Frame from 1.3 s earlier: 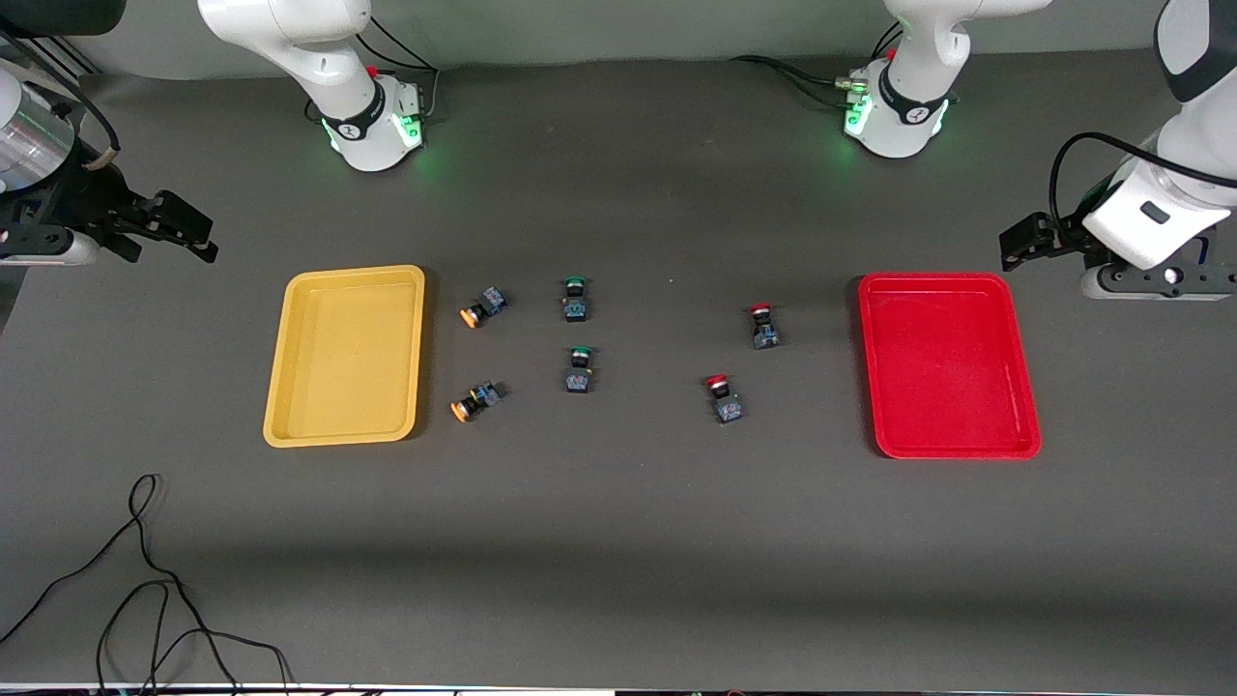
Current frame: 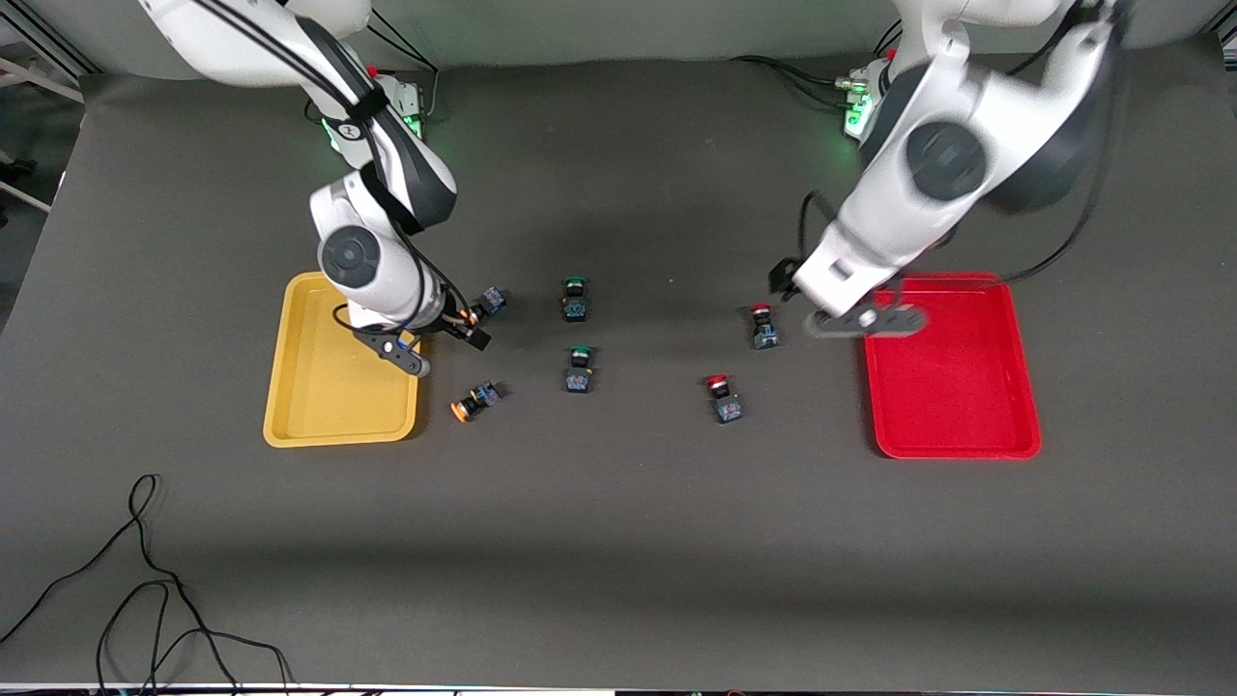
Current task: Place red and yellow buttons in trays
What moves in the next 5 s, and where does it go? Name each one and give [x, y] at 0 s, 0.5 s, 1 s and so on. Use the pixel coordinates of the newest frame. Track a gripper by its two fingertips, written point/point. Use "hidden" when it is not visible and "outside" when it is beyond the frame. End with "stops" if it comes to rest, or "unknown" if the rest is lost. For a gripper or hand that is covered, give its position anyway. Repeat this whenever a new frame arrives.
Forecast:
yellow-capped push button: [483, 307] [483, 307] [483, 308] [425, 312] [372, 311] [368, 316] [369, 317] hidden hidden hidden hidden
red-capped push button: [763, 325] hidden hidden hidden hidden [920, 323] [920, 323] hidden hidden hidden [920, 323]
robot's left gripper: [786, 298]/[850, 296] [749, 332]/[799, 331] [746, 331]/[780, 329] [775, 321]/[794, 319] [909, 306]/[930, 305] [918, 327]/[936, 326] [912, 324]/[960, 323] [800, 345]/[861, 330] [698, 409]/[749, 392] [697, 409]/[737, 396] [720, 409]/[741, 402]
robot's right gripper: [441, 314]/[481, 340] [463, 296]/[497, 327] [479, 297]/[495, 312] [440, 307]/[456, 323] [352, 304]/[367, 319] [346, 303]/[373, 330] [361, 335]/[397, 369] [462, 365]/[494, 401] [464, 367]/[491, 399] [470, 383]/[485, 401] [465, 388]/[475, 401]

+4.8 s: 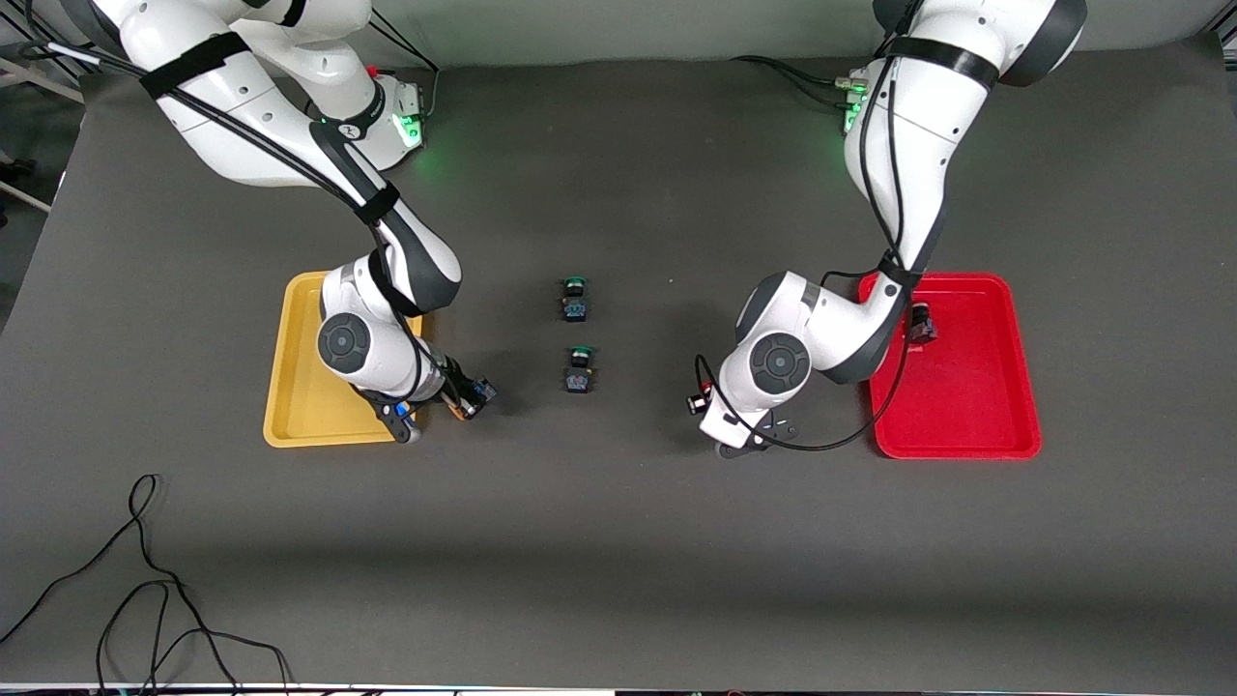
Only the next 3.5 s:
yellow-capped push button: [472, 398] [426, 389] [369, 374] stops
robot's left gripper: [708, 408]/[728, 401] [781, 374]/[806, 366] [927, 344]/[953, 343] [957, 370]/[980, 373] [950, 376]/[993, 381] [989, 305]/[1060, 309] [1014, 255]/[1097, 253] [1030, 266]/[1113, 263]
robot's right gripper: [472, 388]/[482, 400] [400, 369]/[412, 381] [360, 365]/[372, 375] [334, 363]/[366, 388] [252, 333]/[304, 351] [156, 283]/[229, 279] [147, 263]/[221, 259] [167, 261]/[239, 256]

